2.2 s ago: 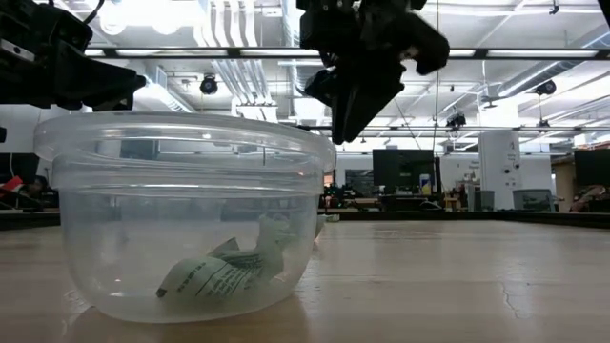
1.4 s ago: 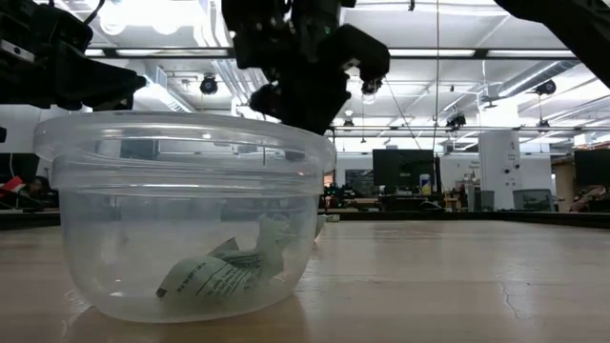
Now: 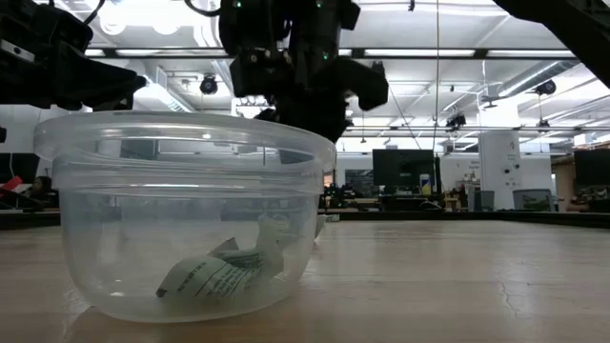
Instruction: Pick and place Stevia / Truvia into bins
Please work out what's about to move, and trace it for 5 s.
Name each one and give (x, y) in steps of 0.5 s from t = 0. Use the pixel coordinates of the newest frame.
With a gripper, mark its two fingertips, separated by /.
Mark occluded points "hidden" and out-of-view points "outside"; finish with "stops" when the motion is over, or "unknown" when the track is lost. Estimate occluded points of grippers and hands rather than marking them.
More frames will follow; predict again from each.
green Stevia packet: (305, 230) (308, 230) (307, 230) (299, 217) (260, 157) (231, 108) (216, 78) (189, 140) (152, 263) stops
robot's right gripper: (303, 185)/(296, 187) (314, 238)/(304, 238) (313, 245)/(308, 245) (305, 225)/(305, 225) (275, 149)/(275, 149) (210, 97)/(210, 97) (190, 56)/(190, 56) (198, 61)/(198, 61) (207, 57)/(190, 66) (246, 130)/(228, 133) (264, 156)/(255, 160)

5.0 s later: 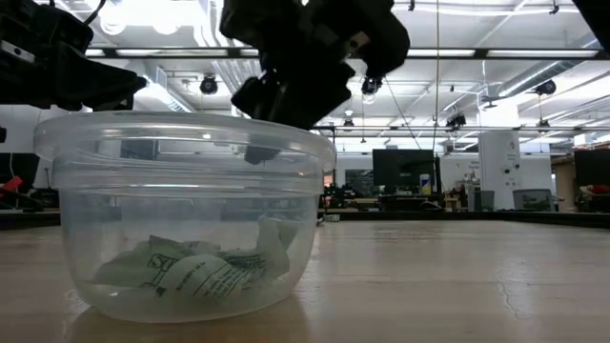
robot's right gripper: (264, 156)/(255, 160) (278, 155)/(274, 157) (279, 168)/(276, 169) (271, 190)/(268, 191) (267, 213)/(266, 212) (272, 228)/(271, 226) (271, 226)/(270, 226) (268, 218)/(267, 218) (266, 213)/(265, 213) (266, 213)/(264, 213) (263, 210)/(261, 210)

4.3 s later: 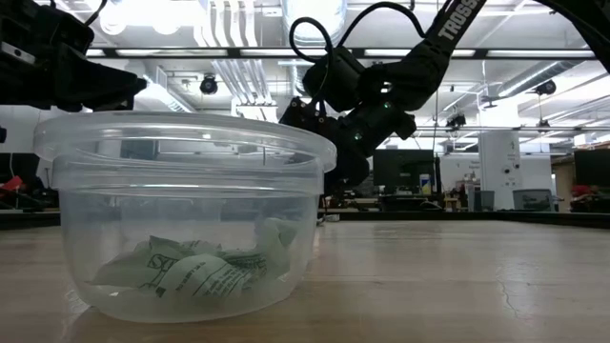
crumpled green Stevia packet: (275, 228) (277, 228) (278, 228) (278, 228) (278, 228) (278, 227) (277, 220) (271, 178) (277, 88) (274, 26) (266, 7)
robot's right gripper: (266, 213)/(264, 213) (260, 206)/(258, 207) (260, 217)/(260, 217) (257, 234)/(257, 233) (269, 237)/(268, 236) (277, 242)/(277, 242) (283, 245)/(283, 245) (258, 191)/(258, 191) (275, 85)/(275, 85) (258, 25)/(258, 25) outside

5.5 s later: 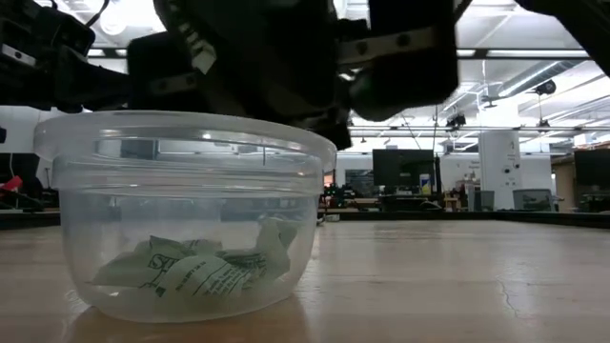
crumpled green Stevia packet: (188, 23) (201, 8) (205, 29) (209, 51) (219, 71) (215, 54) (228, 100) (245, 162) (262, 224) stops
robot's right gripper: outside outside (186, 11)/(183, 11) (206, 40)/(159, 60) (220, 66)/(166, 90) (223, 52)/(202, 60) (239, 39)/(200, 55) (239, 34)/(150, 79) outside/(124, 54) (185, 21)/(134, 74) (233, 134)/(228, 159)

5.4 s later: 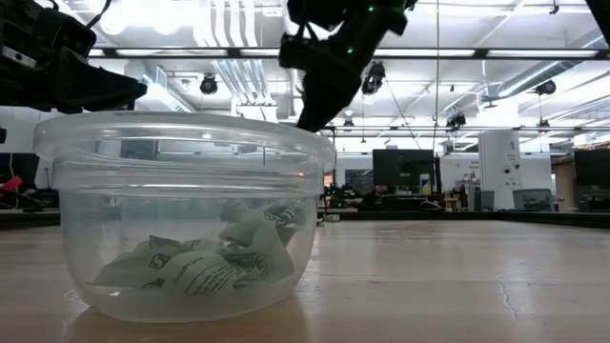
white Truvia packet: (330, 218) (330, 218) (330, 218) (330, 218) (330, 218) (330, 218) (326, 213) (296, 181) (243, 140) (203, 129) (194, 134)
robot's right gripper: (292, 143)/(293, 145) (314, 158)/(317, 159) (313, 176)/(317, 178) (321, 176)/(332, 180) (321, 202)/(333, 204) (325, 216)/(337, 217) (329, 220)/(330, 220) (293, 188)/(293, 188) (255, 110)/(255, 110) (208, 108)/(208, 108) (191, 125)/(191, 126)

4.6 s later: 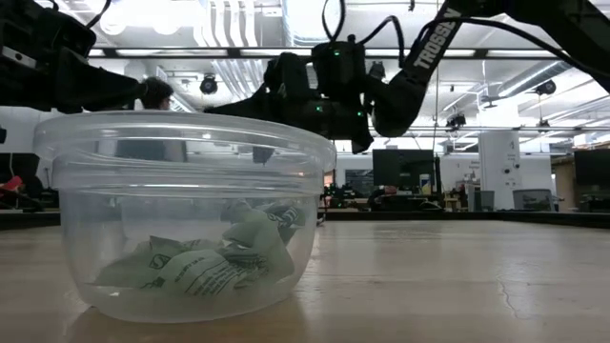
white Truvia packet: (194, 127) (193, 136) (181, 134) (181, 136) (170, 229) stops
robot's right gripper: (203, 113)/(203, 113) (188, 127)/(189, 129) (181, 121)/(183, 135) (180, 119)/(184, 139) (182, 134)/(182, 135) (179, 129)/(182, 143) (178, 123)/(182, 146) (183, 118)/(187, 149) (232, 69)/(227, 106) (351, 8)/(328, 41) outside/(375, 13)

